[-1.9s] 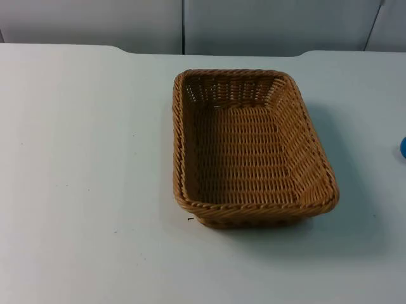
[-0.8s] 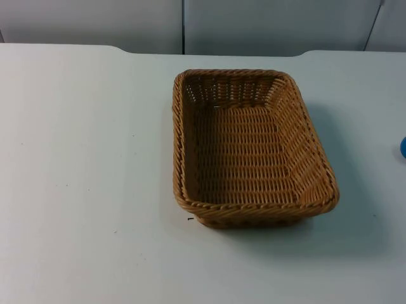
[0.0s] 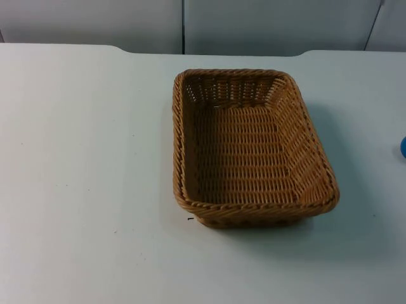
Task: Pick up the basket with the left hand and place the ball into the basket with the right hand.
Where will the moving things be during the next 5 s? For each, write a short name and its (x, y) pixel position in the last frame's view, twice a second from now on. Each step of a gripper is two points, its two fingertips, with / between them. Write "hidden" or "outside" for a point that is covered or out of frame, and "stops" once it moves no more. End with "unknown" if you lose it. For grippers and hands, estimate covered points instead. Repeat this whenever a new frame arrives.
brown wicker basket: (251, 150) (251, 150) (251, 150) (251, 150) (252, 151) (255, 150) (255, 137) (219, 133) (156, 142) (128, 155) (128, 158)
left gripper: outside (117, 115)/(180, 102) (136, 128)/(190, 116) (156, 142)/(201, 130) (173, 150)/(208, 139) (188, 140)/(205, 138) (186, 132)/(202, 129) (146, 127)/(164, 123) (81, 133)/(100, 129) (54, 143)/(75, 140) (55, 145)/(76, 142)

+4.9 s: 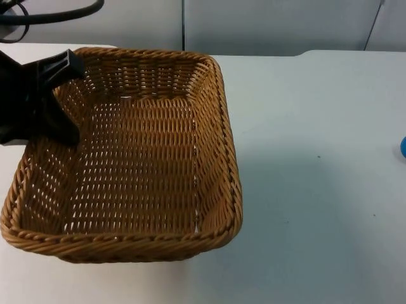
blue ball: (405, 148) (405, 148) (405, 148) (405, 148) (405, 148) (405, 148) hidden hidden hidden (179, 92) (172, 120)
right gripper: outside outside outside outside (399, 145)/(405, 152) (392, 152)/(405, 158) (398, 149)/(405, 154) outside outside (180, 84)/(159, 103) (173, 110)/(152, 130)

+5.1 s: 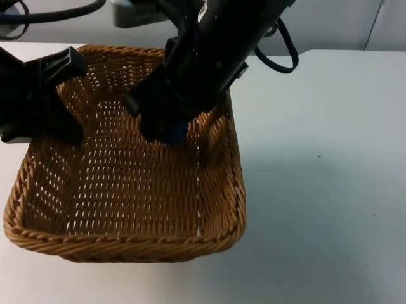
brown wicker basket: (130, 156) (131, 156) (129, 155) (128, 156) (128, 158) (132, 149) (129, 196) (132, 195) (134, 195) stops
blue ball: (170, 127) (167, 135) (190, 128) (190, 129) (192, 133) (194, 122) (178, 171) (172, 173) (166, 175) (160, 176) (154, 174)
left gripper: (60, 143)/(80, 141) (60, 143)/(81, 140) (60, 142)/(81, 139) (59, 142)/(80, 139) (60, 143)/(81, 140) (63, 136)/(84, 133) (63, 186)/(82, 183) (41, 124)/(83, 114) (20, 62)/(85, 46) (6, 25)/(86, 4) outside
right gripper: (171, 117)/(150, 137) (177, 115)/(135, 144) (177, 86)/(140, 108) outside outside outside outside outside outside outside outside

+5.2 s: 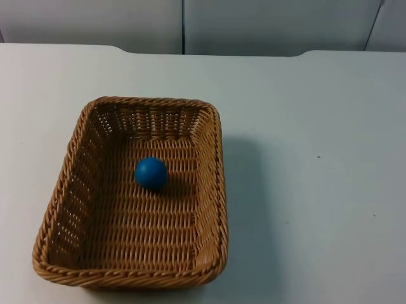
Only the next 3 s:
blue ball: (151, 174) (174, 172) (155, 174) stops

